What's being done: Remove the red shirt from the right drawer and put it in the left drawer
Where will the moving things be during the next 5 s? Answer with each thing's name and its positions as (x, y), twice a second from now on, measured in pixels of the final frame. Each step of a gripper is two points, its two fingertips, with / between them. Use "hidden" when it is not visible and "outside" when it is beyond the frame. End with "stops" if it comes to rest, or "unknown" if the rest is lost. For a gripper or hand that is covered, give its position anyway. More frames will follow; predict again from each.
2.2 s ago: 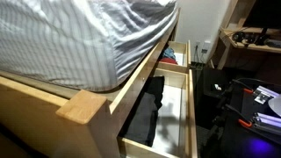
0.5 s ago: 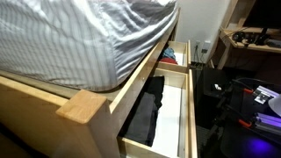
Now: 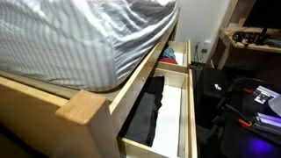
gripper: outside outside outside outside outside (210, 9)/(201, 4) (211, 19)/(205, 15) (207, 23)/(200, 24) (204, 26)/(199, 26) (199, 32)/(197, 35) (194, 30)/(192, 34)

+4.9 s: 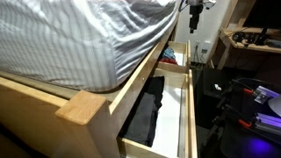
gripper: (195, 29)/(192, 33) (188, 39)/(190, 43) (189, 40)/(191, 44) (177, 43)/(177, 48) (175, 44)/(175, 49) (171, 48)/(169, 54) (171, 48)/(170, 54) (176, 47)/(176, 52) (181, 50)/(182, 54) (191, 52)/(192, 56) (182, 52)/(182, 55)

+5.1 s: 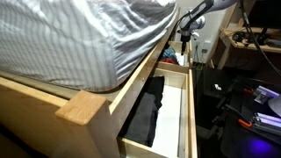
gripper: (182, 52)/(182, 55) (177, 52)/(177, 56) (173, 55)/(172, 59) (170, 56)/(168, 60) (175, 56)/(172, 60) (181, 57)/(179, 61) (173, 60)/(172, 65) (172, 60)/(170, 65) (179, 59)/(177, 63) (180, 60)/(179, 64) (174, 58)/(172, 62)

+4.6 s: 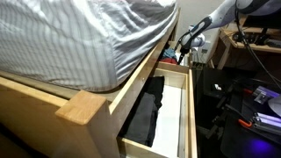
red shirt: (169, 61) (169, 61) (169, 61) (169, 61) (170, 61) (170, 61) (172, 61) (180, 59) (180, 55) (180, 51) (179, 49)
gripper: (180, 60)/(179, 64) (173, 57)/(171, 61) (173, 60)/(171, 64) (172, 60)/(171, 64) (174, 61)/(173, 63) (181, 62)/(181, 62) (182, 61)/(182, 62) (190, 50)/(190, 50) (200, 45)/(200, 45) (194, 35)/(194, 35) (190, 24)/(190, 24)

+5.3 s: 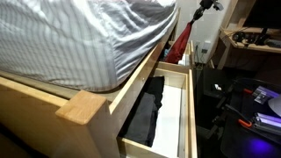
red shirt: (178, 47) (184, 45) (204, 35) (209, 30) (214, 33) (224, 41) (214, 47) (204, 36) (206, 35) (206, 37) (204, 43)
gripper: (191, 24)/(191, 24) (208, 18)/(208, 18) outside outside outside (254, 1)/(254, 1) (235, 9)/(235, 9) outside outside outside outside

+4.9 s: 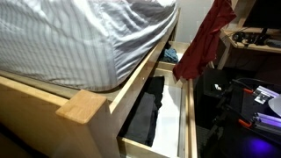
red shirt: (205, 42) (204, 46) (202, 47) (192, 46) (187, 49) (185, 69) (174, 77) (174, 40) (175, 55) (161, 71) (167, 103)
gripper: outside outside outside outside outside outside outside outside outside outside (177, 17)/(172, 20)

